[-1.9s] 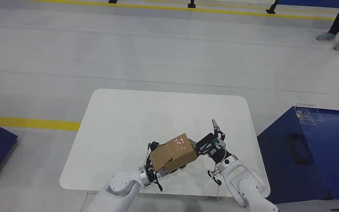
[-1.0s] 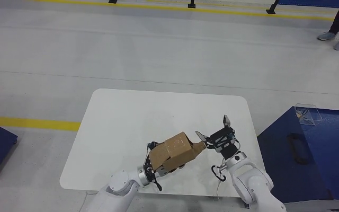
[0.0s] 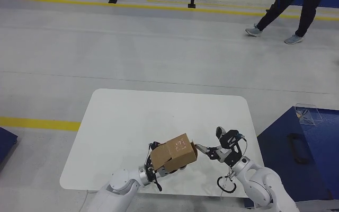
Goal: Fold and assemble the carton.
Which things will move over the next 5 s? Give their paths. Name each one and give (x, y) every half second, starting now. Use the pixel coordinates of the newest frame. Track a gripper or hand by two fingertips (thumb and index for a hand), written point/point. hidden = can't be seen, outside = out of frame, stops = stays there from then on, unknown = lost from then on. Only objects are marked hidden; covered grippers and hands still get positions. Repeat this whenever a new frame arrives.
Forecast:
passerby's hand: outside outside outside (304, 4)/(305, 7) (269, 9)/(269, 14) (234, 14)/(233, 20) outside outside outside outside (249, 2)/(246, 3)
robot's right gripper: (195, 146)/(218, 129) (192, 146)/(216, 127) (190, 147)/(214, 127) (193, 143)/(217, 125) (188, 147)/(211, 128) (189, 145)/(212, 127) (189, 148)/(211, 131) (187, 148)/(208, 131) (190, 143)/(212, 127) (185, 148)/(207, 130) (189, 144)/(212, 129)

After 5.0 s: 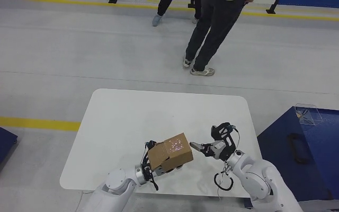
brown cardboard carton: (170, 153) (169, 153) (173, 151) (177, 149) (180, 147) hidden hidden hidden (180, 157) stops
passerby's hand: (249, 2)/(246, 3) (284, 12)/(281, 12) outside outside outside outside outside outside outside outside outside
robot's left gripper: (183, 157)/(183, 156) (183, 157)/(183, 156) (183, 157)/(183, 157) (186, 152)/(186, 151) (187, 159)/(187, 158) (188, 160)/(188, 160) (191, 164)/(191, 164) (204, 165)/(184, 155) (191, 177)/(170, 148) (179, 176)/(163, 147) (157, 191)/(165, 161)
robot's right gripper: (189, 144)/(212, 129) (190, 142)/(212, 128) (196, 134)/(217, 124) (220, 121)/(244, 119) (233, 115)/(255, 117) (233, 115)/(255, 117) (233, 115)/(255, 117) (233, 115)/(255, 117) (218, 126)/(239, 125) (206, 136)/(225, 133) (191, 150)/(212, 142)

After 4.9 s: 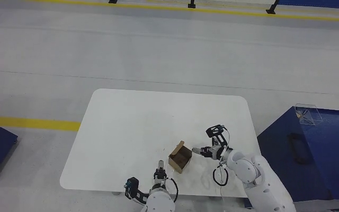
brown cardboard carton: (180, 157) (178, 157) (177, 157) (175, 156) (175, 156) (174, 156) (173, 155) (175, 153) (176, 152) (176, 151) (179, 150)
robot's left gripper: (156, 190)/(161, 159) (161, 189)/(170, 160) (161, 187)/(170, 158) (162, 186)/(171, 157) (165, 180)/(171, 151) (164, 163)/(158, 137) (156, 160)/(149, 137) (164, 157)/(154, 136) (161, 151)/(150, 133) (163, 148)/(151, 129) (164, 139)/(148, 124)
robot's right gripper: (192, 150)/(213, 142) (186, 154)/(207, 144) (183, 148)/(204, 139) (181, 151)/(203, 140) (184, 149)/(205, 141) (182, 152)/(202, 144) (179, 155)/(200, 145) (180, 154)/(202, 143) (180, 155)/(201, 143) (183, 157)/(203, 144) (184, 156)/(205, 144)

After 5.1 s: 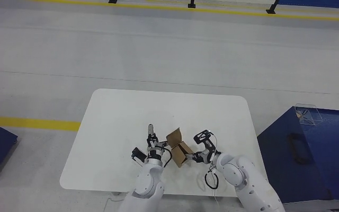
brown cardboard carton: (180, 149) (186, 153) (189, 154) (190, 155) (190, 155) (191, 155) (191, 155) (191, 155) (191, 155) (191, 155) (194, 155)
robot's left gripper: (165, 139)/(149, 124) (175, 144)/(162, 129) (180, 148)/(169, 133) (183, 152)/(174, 135) (185, 152)/(177, 134) (187, 150)/(181, 130) (180, 151)/(176, 128) (170, 158)/(188, 143) (172, 161)/(191, 147) (182, 158)/(191, 150) (186, 158)/(195, 152)
robot's right gripper: (184, 156)/(205, 144) (189, 150)/(211, 140) (204, 148)/(226, 137) (188, 153)/(210, 142) (206, 139)/(229, 135) (208, 137)/(230, 135) (208, 138)/(230, 137) (200, 143)/(222, 141) (200, 140)/(221, 139) (200, 140)/(221, 139) (199, 143)/(222, 140)

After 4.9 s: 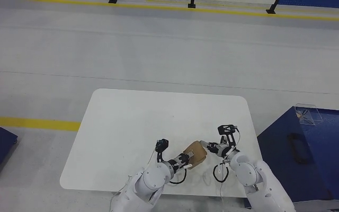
robot's left gripper: (185, 158)/(194, 152) (186, 159)/(195, 153) (186, 159)/(195, 153) (185, 160)/(194, 154) (185, 160)/(193, 155) (184, 160)/(193, 154) (178, 152)/(192, 144) (169, 143)/(198, 157) (171, 149)/(195, 169) (177, 149)/(197, 167) (181, 145)/(194, 153)
robot's right gripper: (199, 142)/(221, 140) (198, 144)/(221, 142) (198, 144)/(221, 141) (198, 145)/(221, 142) (197, 145)/(220, 143) (197, 146)/(218, 143) (197, 143)/(220, 142) (201, 144)/(224, 144) (191, 145)/(213, 143) (197, 143)/(218, 143) (208, 133)/(228, 140)

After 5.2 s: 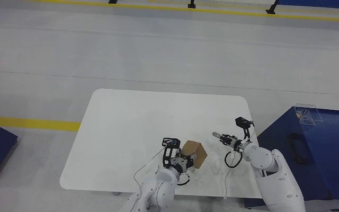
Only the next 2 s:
brown cardboard carton: (194, 154) (191, 158) (185, 160) (185, 160) (181, 158)
robot's left gripper: (183, 152)/(196, 153) (178, 162)/(192, 151) (172, 144)/(194, 137) (194, 149)/(195, 149) (190, 148)/(190, 148)

